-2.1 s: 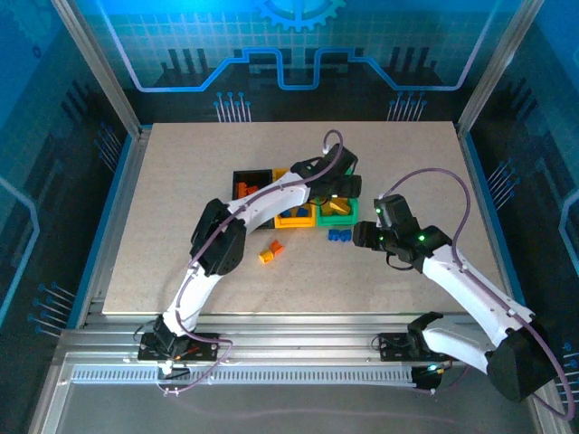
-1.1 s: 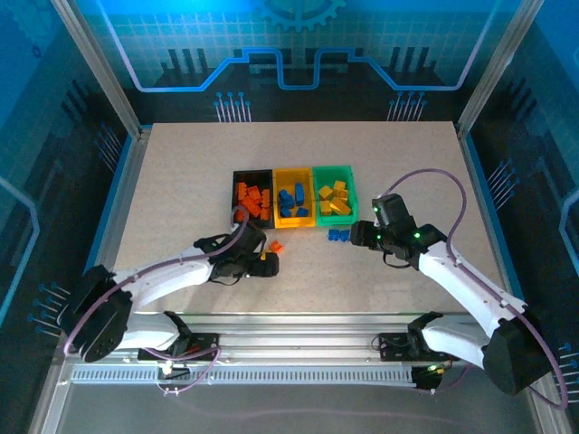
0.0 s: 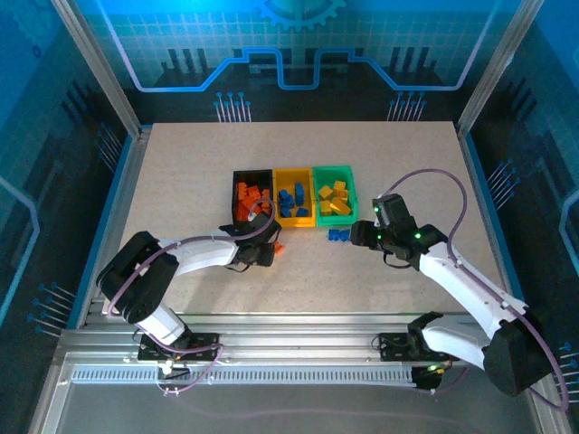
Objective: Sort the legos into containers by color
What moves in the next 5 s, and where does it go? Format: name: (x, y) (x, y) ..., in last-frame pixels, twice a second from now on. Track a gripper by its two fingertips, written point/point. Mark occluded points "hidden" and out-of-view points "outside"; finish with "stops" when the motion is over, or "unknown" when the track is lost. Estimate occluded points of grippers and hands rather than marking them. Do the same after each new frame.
blue lego brick: (334, 235) (334, 235) (334, 235) (334, 235) (334, 235) hidden (299, 233) (299, 233) (299, 232) (299, 232) hidden
robot's left gripper: (254, 253)/(267, 255) (264, 245)/(275, 248) (323, 192)/(334, 194) (325, 185)/(353, 190) (294, 206)/(325, 209) (246, 254)/(276, 254) (238, 259)/(268, 257) (233, 262)/(264, 261) (232, 265)/(263, 263) (230, 267)/(260, 265) (228, 271)/(259, 267)
robot's right gripper: (356, 232)/(375, 235) (356, 232)/(375, 235) (358, 231)/(377, 234) (359, 233)/(378, 236) (344, 241)/(364, 243) (327, 233)/(348, 233) (304, 240)/(325, 235) (302, 242)/(321, 235) (303, 240)/(309, 237) (305, 227)/(311, 224) (291, 187)/(297, 186)

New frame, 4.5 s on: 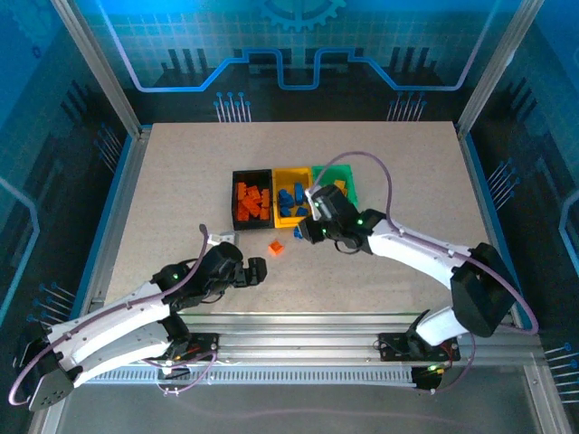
blue lego brick: (299, 232) hidden hidden hidden hidden hidden hidden hidden (290, 204) stops
robot's left gripper: (230, 268)/(260, 265) (228, 271)/(259, 267) (227, 272)/(257, 268) (226, 272)/(256, 267) (225, 271)/(255, 267) (225, 272)/(255, 267) (224, 274)/(254, 268) (224, 274)/(254, 269) (224, 273)/(255, 269) (237, 258)/(267, 255) (264, 240)/(287, 242)
robot's right gripper: (304, 226)/(311, 223) (291, 187)/(298, 186) (286, 193)/(306, 189) (290, 243)/(311, 238) (291, 238)/(313, 236) (298, 234)/(310, 233) (302, 237)/(311, 236) (289, 199)/(298, 197) (287, 197)/(303, 195) (296, 196)/(315, 195) (336, 207)/(356, 209)

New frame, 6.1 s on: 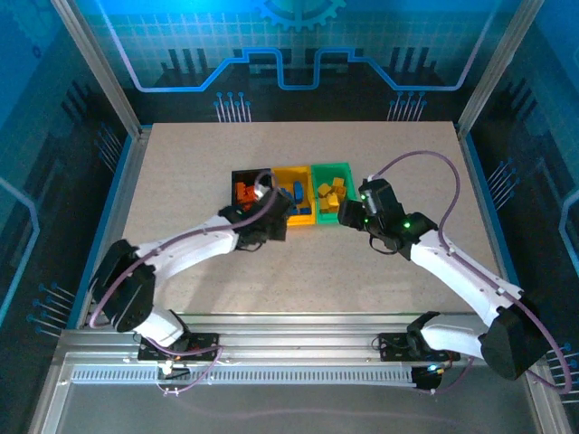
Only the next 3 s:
robot's left gripper: (268, 224)/(278, 225) (246, 198)/(264, 196) (221, 181)/(254, 172) (159, 207)/(191, 198) (179, 206)/(210, 201) stops
robot's right gripper: (345, 209)/(365, 213) (345, 210)/(366, 214) (353, 204)/(381, 209) (366, 205)/(398, 214) (379, 205)/(412, 211) (392, 205)/(424, 208) (376, 204)/(406, 201)

